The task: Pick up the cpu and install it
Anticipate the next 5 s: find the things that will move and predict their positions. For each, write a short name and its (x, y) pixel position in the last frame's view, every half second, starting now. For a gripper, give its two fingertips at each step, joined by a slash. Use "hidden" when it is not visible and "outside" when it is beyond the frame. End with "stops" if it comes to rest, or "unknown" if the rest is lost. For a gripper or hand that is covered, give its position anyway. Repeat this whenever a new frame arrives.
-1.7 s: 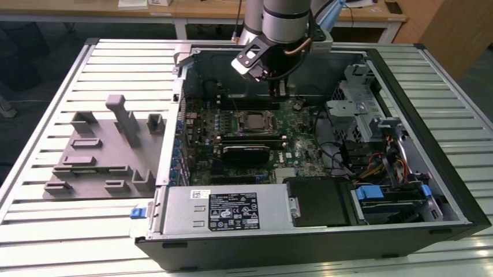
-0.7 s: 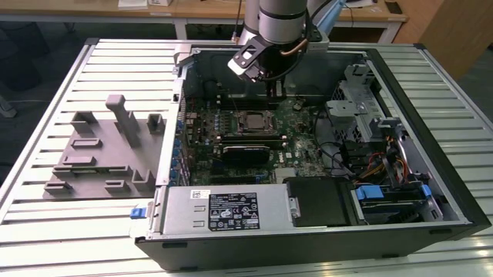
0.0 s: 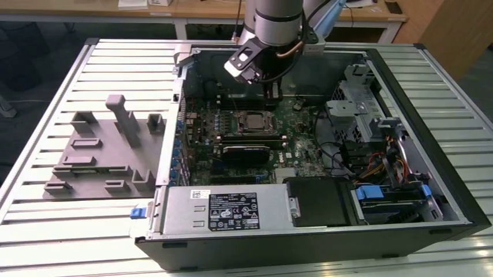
gripper: (268, 110)/(268, 110) (267, 111)/(267, 111) (265, 112)/(265, 111) (263, 112)/(263, 112) stops

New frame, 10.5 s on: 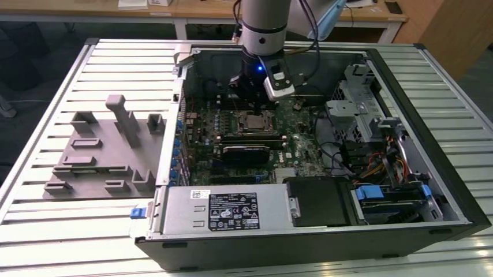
gripper: (257, 113)/(257, 113) (257, 113)/(257, 113) (257, 113)/(256, 113) (255, 113)/(255, 113) (253, 113)/(253, 113) (252, 113)/(251, 113) (250, 113)/(250, 113) (249, 114)/(249, 114) (249, 114)/(249, 114) stops

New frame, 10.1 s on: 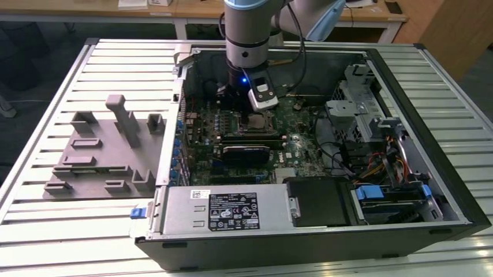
gripper: (245, 121)/(245, 121) (245, 120)/(245, 120) (246, 118)/(245, 118) (246, 116)/(246, 116) (246, 115)/(246, 115) (247, 115)/(246, 115) (252, 115)/(252, 115) (256, 115)/(256, 115) stops

